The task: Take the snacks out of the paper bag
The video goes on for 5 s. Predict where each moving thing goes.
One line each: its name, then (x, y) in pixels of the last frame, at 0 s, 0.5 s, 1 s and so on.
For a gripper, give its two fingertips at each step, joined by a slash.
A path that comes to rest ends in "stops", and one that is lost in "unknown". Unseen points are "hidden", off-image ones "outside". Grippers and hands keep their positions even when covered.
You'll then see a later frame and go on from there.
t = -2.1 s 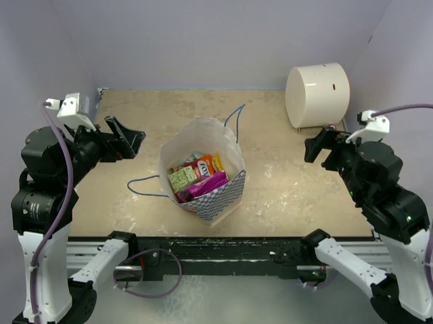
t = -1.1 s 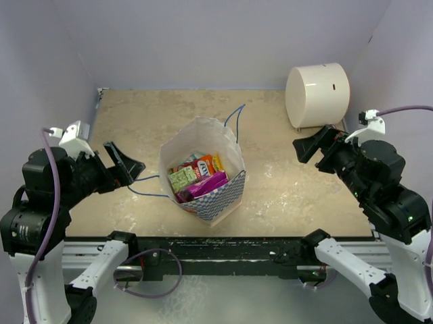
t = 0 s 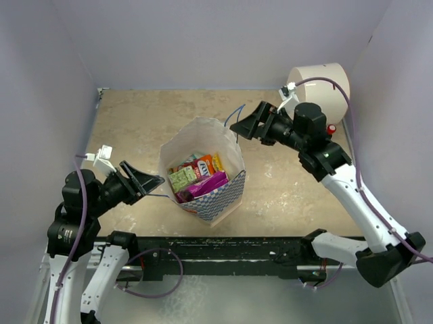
blue checkered paper bag: (203, 172) (203, 172) (200, 166) (185, 150) (159, 145) (153, 145) (156, 146) (160, 146) (160, 146) (157, 142) (152, 133)
purple snack bag: (203, 187) (203, 187) (199, 179) (187, 158) (161, 157) (152, 154) (152, 153) (156, 154) (157, 154) (154, 148) (148, 139)
robot's left gripper: (157, 183)/(163, 178) (159, 171)/(160, 170) (157, 147)/(157, 147) (132, 119)/(132, 119) (111, 98)/(111, 98) (120, 102)/(120, 102) (105, 110)/(119, 99) (98, 130)/(110, 120) (107, 118)/(113, 112) (102, 105)/(102, 105) (100, 81)/(100, 81)
robot's right gripper: (232, 126)/(247, 131) (220, 114)/(224, 116) (214, 109)/(215, 109) (204, 104)/(204, 104) (170, 114)/(170, 114) (178, 120)/(178, 120) (195, 117)/(195, 117) (198, 118)/(198, 118) (200, 117)/(200, 117) (202, 117)/(202, 117) (193, 120)/(193, 120)

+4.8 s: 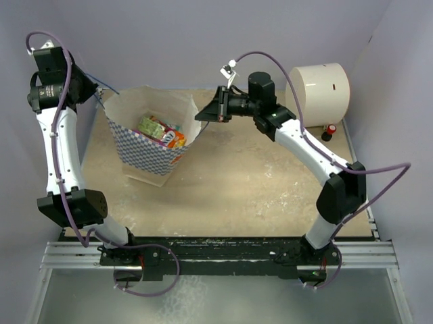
blue checkered paper bag: (152, 134) (154, 130) (173, 139) (175, 156) (177, 159) stops
purple snack bag: (149, 139) (146, 138) (169, 140) (171, 162) (168, 164) (167, 162) (168, 164) (169, 165) (167, 163) stops
robot's left gripper: (95, 88)/(95, 88) (134, 87)/(134, 87) (188, 101)/(188, 101) (183, 115)/(183, 115) (179, 127)/(179, 127) (181, 126)/(181, 126) (180, 124)/(180, 124) (178, 121)/(178, 121) (178, 120)/(178, 120) (177, 121)/(177, 121) (174, 122)/(174, 122)
robot's right gripper: (196, 117)/(196, 117) (200, 138)/(200, 138) (212, 164)/(212, 164) (182, 190)/(182, 190) (198, 198)/(205, 192) (230, 201)/(247, 189) (183, 167)/(198, 156) (175, 182)/(186, 166) (164, 193)/(176, 172) (162, 175)/(172, 164) (168, 171)/(172, 167)

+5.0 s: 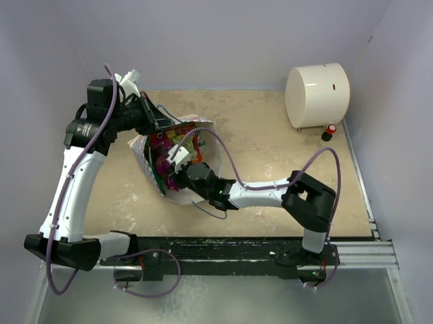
purple snack bag: (166, 163) (181, 176) (184, 178) (183, 179) (181, 179) (179, 178) (178, 177) (185, 163) (233, 133) (278, 128) (276, 131)
brown Kettle potato chips bag: hidden hidden hidden hidden hidden hidden (152, 162) (147, 154) stops
robot's right gripper: (168, 170)/(172, 166) (180, 157)/(180, 157) (181, 168)/(185, 163) (174, 183)/(188, 165) (174, 192)/(186, 174) (176, 186)/(182, 177) (180, 182)/(184, 176) (189, 167)/(194, 161) (235, 128)/(243, 126) (276, 131)/(283, 132) (274, 133)/(280, 135)

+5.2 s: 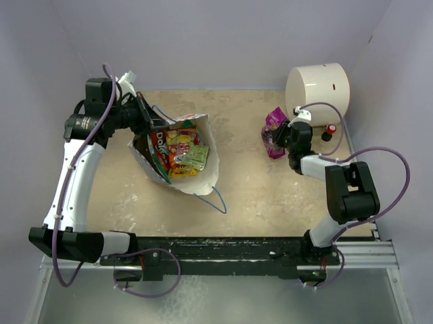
brown Kettle potato chips bag: (147, 154) (147, 154) (147, 154) (147, 154) (147, 154) (148, 155) (149, 156) (153, 156) (160, 154) (180, 146) (212, 125)
red Doritos bag: (160, 148) (160, 148) (160, 148) (161, 148) (161, 148) (161, 148) (161, 148) (164, 148) (170, 148) (170, 148) (166, 149)
robot's left gripper: (168, 124)/(168, 124) (169, 122)/(169, 122) (168, 120)/(168, 120) (168, 121)/(168, 121) (168, 121)/(168, 121) (168, 121)/(168, 121) (168, 121)/(168, 121) (165, 121)/(165, 121) (162, 120)/(162, 120) (158, 119)/(158, 119) (158, 120)/(158, 120)
robot's right gripper: (273, 132)/(279, 134) (266, 137)/(283, 140) (270, 124)/(293, 124) (206, 156)/(218, 139) (160, 159)/(170, 145) (150, 158)/(155, 150) (148, 158)/(150, 154) (147, 158)/(147, 158) (151, 149)/(151, 149) (172, 132)/(172, 132) (201, 101)/(201, 101)

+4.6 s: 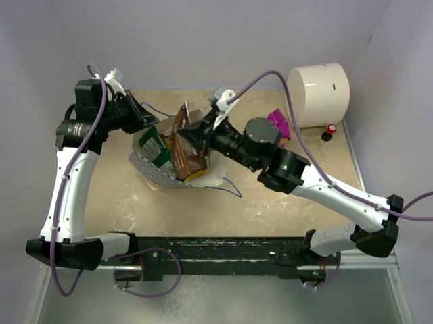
blue checkered paper bag: (178, 152) (178, 152) (179, 154) (177, 157) (176, 159) (174, 161) (177, 163) (178, 162) (179, 165) (178, 162) (175, 160)
brown Kettle potato chips bag: (187, 144) (220, 119) (252, 98) (256, 107) (254, 119) (252, 132) (253, 159) (256, 180) (260, 187) stops
red Doritos bag: (169, 148) (165, 149) (162, 149) (159, 152) (156, 156) (153, 160) hidden hidden (152, 164) stops
robot's left gripper: (158, 119)/(158, 119) (158, 121)/(158, 121) (147, 123)/(147, 123) (135, 119)/(135, 119) (128, 120)/(128, 120) (129, 120)/(129, 120) (138, 114)/(138, 114) (156, 120)/(156, 120) (156, 140)/(156, 140) (153, 124)/(153, 124) (149, 114)/(149, 114)
robot's right gripper: (178, 127)/(178, 127) (214, 88)/(214, 88) (256, 72)/(256, 72) (247, 73)/(247, 73) (244, 99)/(244, 99) (251, 115)/(251, 115) (267, 150)/(267, 150) (276, 185)/(277, 187) (271, 166)/(288, 175) (239, 131)/(259, 130) (207, 155)/(213, 153)

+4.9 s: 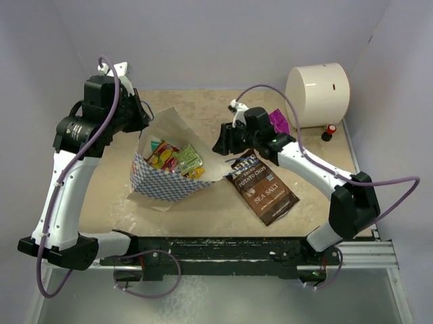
blue checkered paper bag: (176, 161) (168, 157) (166, 162) (167, 170) (166, 175) stops
red Doritos bag: (152, 164) (159, 159) (153, 158) (152, 163) (153, 167) (153, 169) (156, 168) (160, 165) (163, 161) (205, 160) (263, 181)
robot's left gripper: (150, 117)/(150, 117) (154, 97)/(154, 97) (164, 119)/(164, 119) (164, 131)/(164, 131) (166, 133)/(166, 133) (166, 135)/(166, 135) (165, 135)/(165, 135) (154, 130)/(154, 130) (136, 120)/(136, 120) stops
robot's right gripper: (213, 150)/(222, 147) (168, 179)/(169, 177) (167, 183)/(173, 179) (163, 203)/(169, 192) (152, 205)/(164, 186) (142, 181)/(153, 172) (140, 176)/(149, 170) (147, 168)/(147, 168) (151, 149)/(151, 149) (218, 115)/(218, 115) (286, 152)/(286, 152)

